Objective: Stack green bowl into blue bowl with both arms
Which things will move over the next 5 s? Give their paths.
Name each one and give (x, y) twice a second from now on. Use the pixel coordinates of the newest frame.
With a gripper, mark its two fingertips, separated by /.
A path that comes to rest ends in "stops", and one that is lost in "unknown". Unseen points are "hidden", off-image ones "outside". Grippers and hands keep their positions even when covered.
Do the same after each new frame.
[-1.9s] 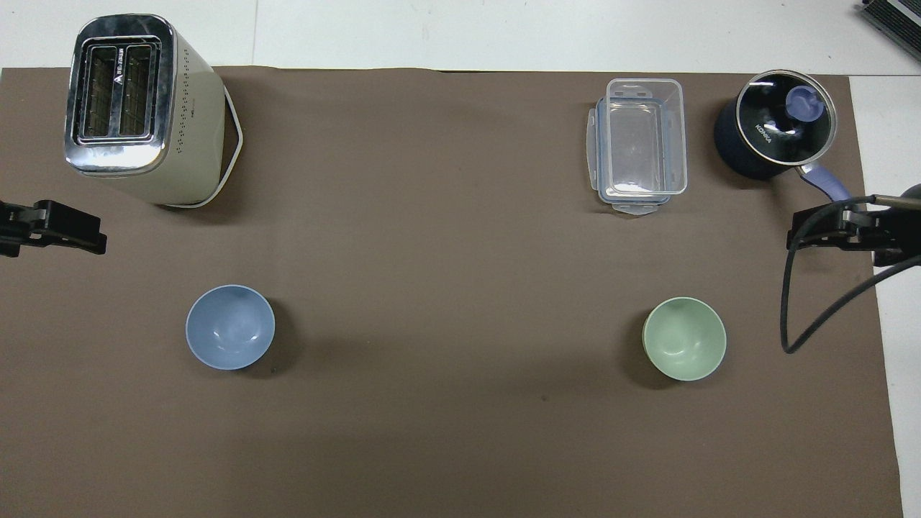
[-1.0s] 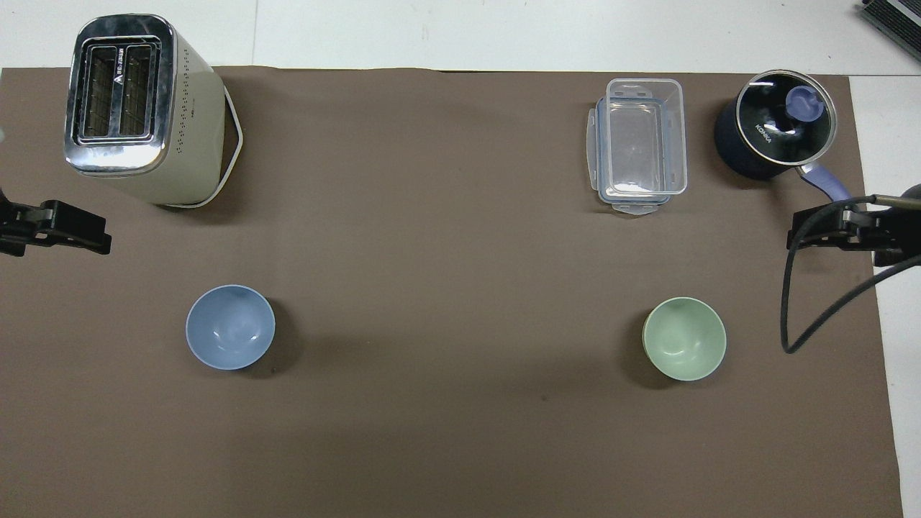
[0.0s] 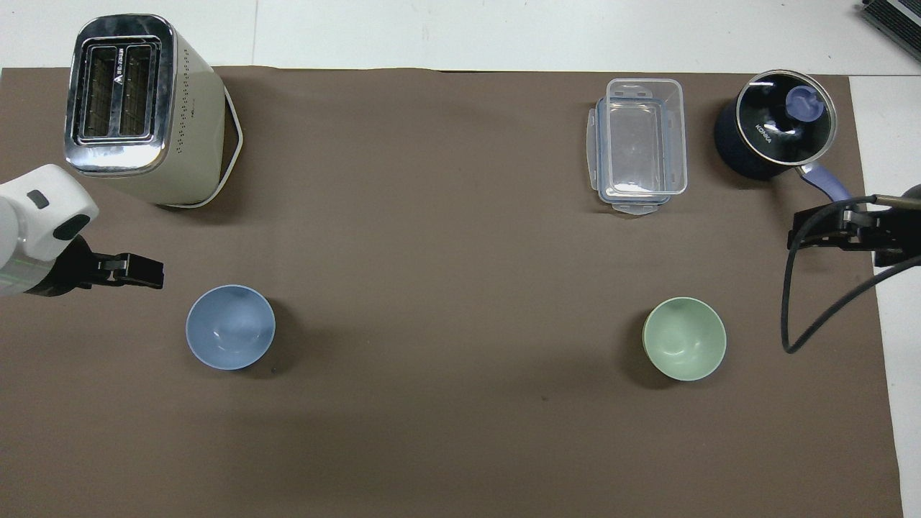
blue bowl: (230, 327) (230, 327) (230, 327) (229, 321) (258, 303) (317, 313) (380, 327) (413, 335) stops
robot's left gripper: (154, 280)/(87, 281) (189, 302)/(130, 303) (213, 321)/(168, 322) (192, 320)/(189, 320) (216, 303)/(213, 303) (317, 316)/(314, 316) (380, 330)/(375, 330) (359, 296)/(311, 298) (242, 263)/(184, 265) (149, 248)/(75, 246) (109, 244)/(27, 241)
robot's right gripper: (877, 256)/(794, 240) (877, 256)/(794, 241) (878, 256)/(795, 241) (878, 256)/(795, 241) (879, 256)/(795, 241) (879, 256)/(796, 241) (881, 256)/(798, 241) (880, 257)/(797, 241) (862, 262)/(783, 249) (819, 297)/(752, 286) (783, 335)/(728, 324)

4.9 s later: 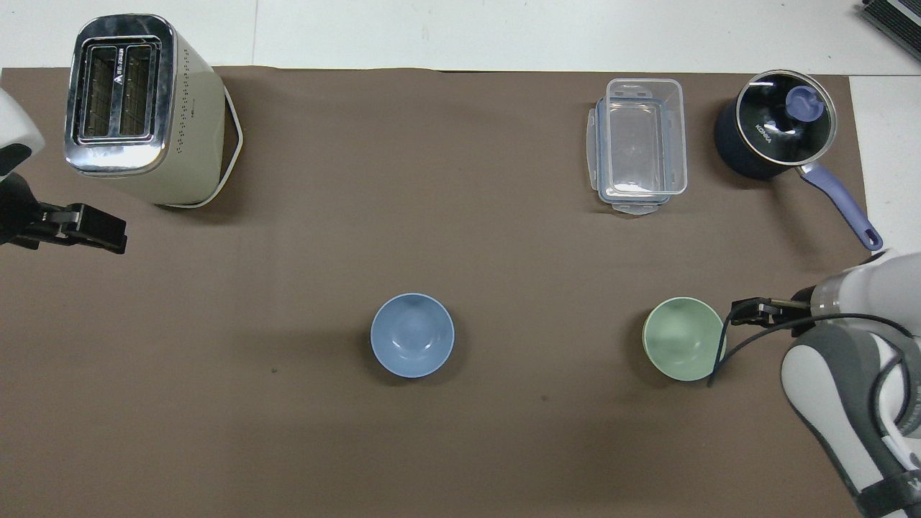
green bowl: (684, 338) (684, 338) (684, 338) (663, 334) (579, 334) (463, 338) (420, 337) stops
robot's right gripper: (792, 330)/(735, 319) (763, 346)/(711, 335) (746, 351)/(710, 345) (698, 342)/(696, 341) (621, 339)/(618, 339) (505, 344)/(502, 343) (461, 344)/(459, 344) (452, 345)/(450, 344) (458, 344)/(443, 341) (493, 330)/(453, 323) (638, 297)/(578, 287)

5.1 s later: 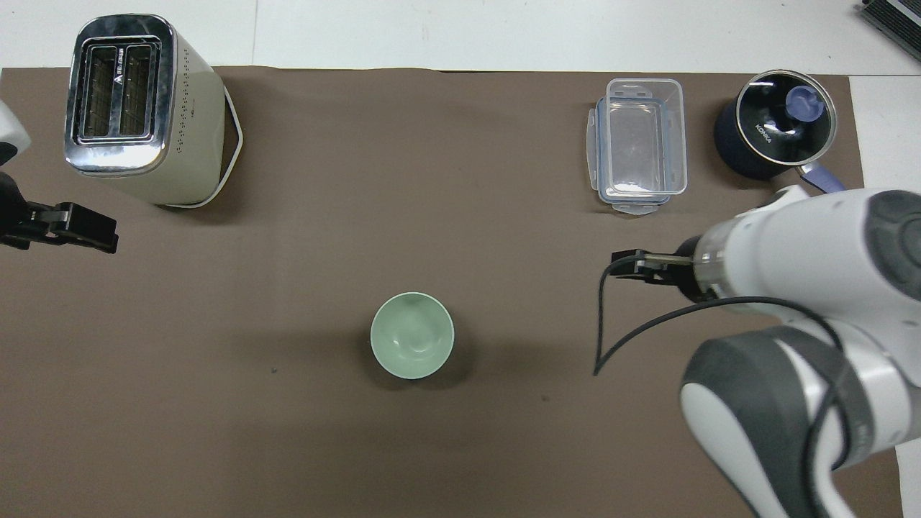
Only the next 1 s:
robot's right gripper: (684, 281)/(619, 271) (823, 233)/(749, 221) (861, 216)/(781, 201)

